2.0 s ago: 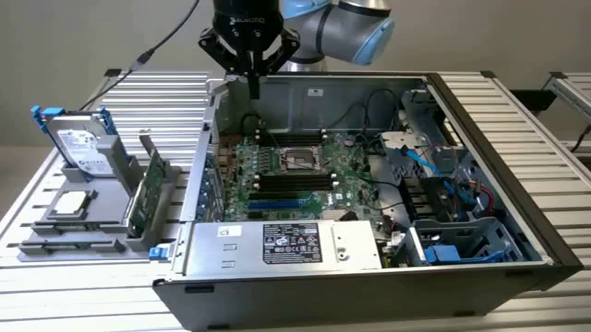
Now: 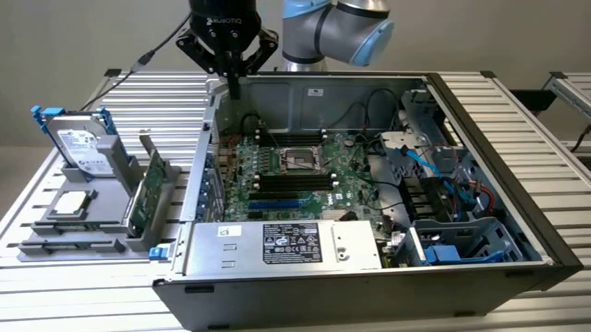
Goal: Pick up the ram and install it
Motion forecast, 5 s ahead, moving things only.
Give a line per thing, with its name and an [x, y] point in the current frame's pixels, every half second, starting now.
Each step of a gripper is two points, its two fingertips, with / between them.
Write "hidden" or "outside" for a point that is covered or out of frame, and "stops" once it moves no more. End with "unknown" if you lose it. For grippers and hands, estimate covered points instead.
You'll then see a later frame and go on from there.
gripper: [235, 95]/[235, 95] [219, 96]/[219, 96] [204, 98]/[203, 98] [188, 100]/[188, 100] [173, 103]/[173, 103] [158, 105]/[157, 105] [142, 109]/[142, 109] [127, 112]/[127, 112] [112, 118]/[112, 118] [100, 125]/[99, 125] [86, 134]/[86, 134]

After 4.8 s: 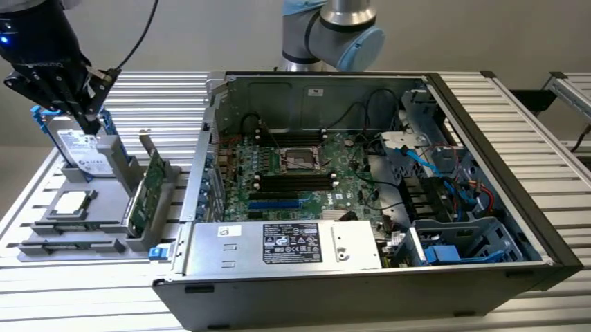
gripper: [92, 131]/[91, 131] [78, 140]/[77, 140] [65, 151]/[65, 151] [55, 162]/[54, 162] [44, 171]/[43, 171] stops

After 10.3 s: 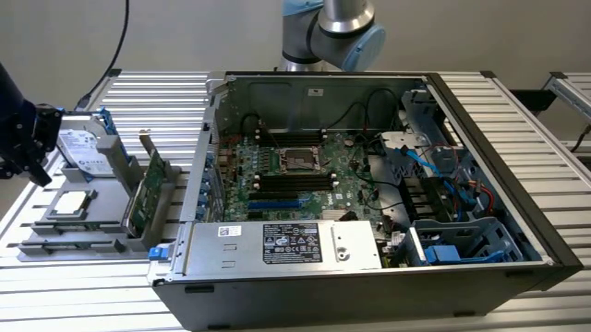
gripper: [40, 183]/[40, 183] [40, 184]/[40, 184] [40, 185]/[40, 186] [40, 186]/[39, 187] [40, 186]/[39, 187] [40, 185]/[36, 189] [43, 180]/[28, 195] [46, 180]/[27, 202] [47, 184]/[31, 206] [49, 189]/[35, 211] [48, 196]/[33, 218]

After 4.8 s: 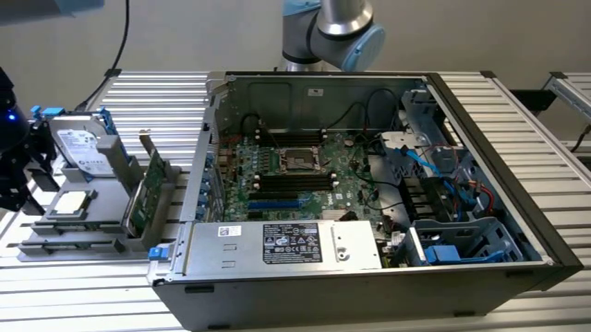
gripper: [49, 193]/[35, 215] [46, 201]/[32, 224] [45, 210]/[31, 233] [47, 217]/[33, 241] [52, 222]/[39, 245] [57, 225]/[45, 248] [61, 228]/[51, 251] [68, 231]/[58, 254] [73, 234]/[64, 256] [78, 235]/[69, 258] [80, 236]/[72, 258]

